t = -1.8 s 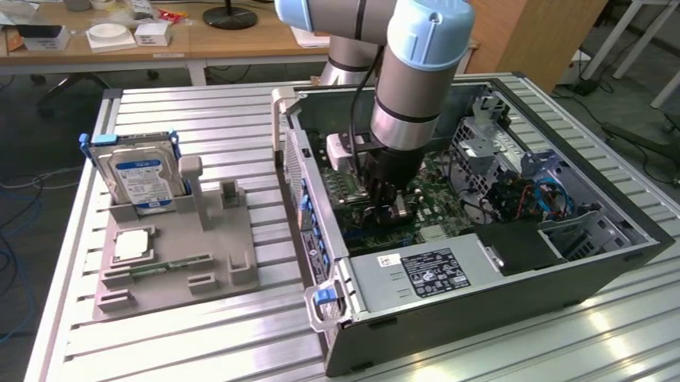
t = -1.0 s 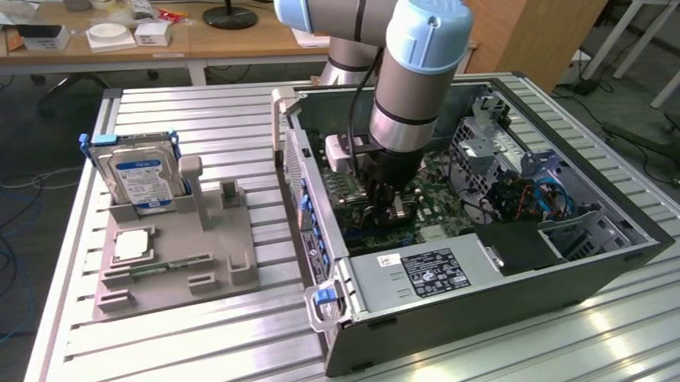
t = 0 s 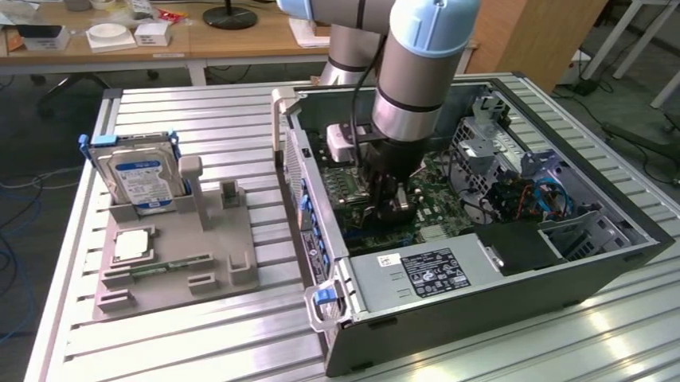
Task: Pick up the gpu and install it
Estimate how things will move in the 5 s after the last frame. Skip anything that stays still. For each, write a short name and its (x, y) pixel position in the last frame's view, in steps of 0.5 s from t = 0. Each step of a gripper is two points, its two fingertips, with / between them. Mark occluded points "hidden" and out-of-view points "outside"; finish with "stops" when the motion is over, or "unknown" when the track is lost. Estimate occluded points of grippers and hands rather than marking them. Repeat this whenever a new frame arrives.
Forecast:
gripper: (373, 211)/(377, 223) (374, 206)/(379, 218) (375, 201)/(380, 214) (376, 197)/(382, 209) (377, 195)/(382, 208) (378, 199)/(381, 204) (379, 201)/(380, 201) (379, 201)/(380, 201) (379, 201)/(380, 201) (379, 201)/(380, 201) (372, 202)/(372, 203)

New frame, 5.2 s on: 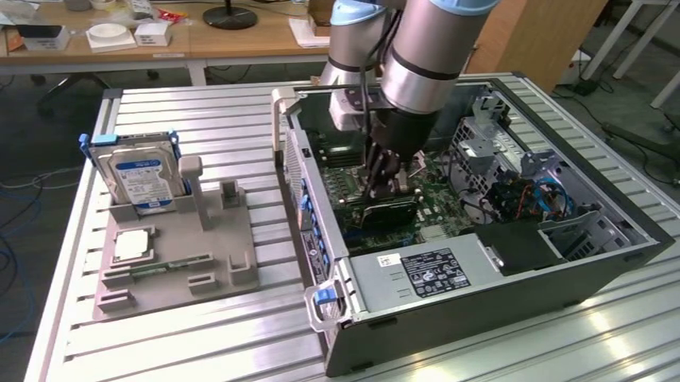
gripper: (368, 203)/(368, 203) (360, 203)/(360, 203) (354, 203)/(354, 203) (350, 201)/(350, 201) (349, 199)/(349, 199) (346, 197)/(346, 197) (342, 198)/(342, 198) (340, 198)/(340, 199) (337, 199)/(337, 199) stops

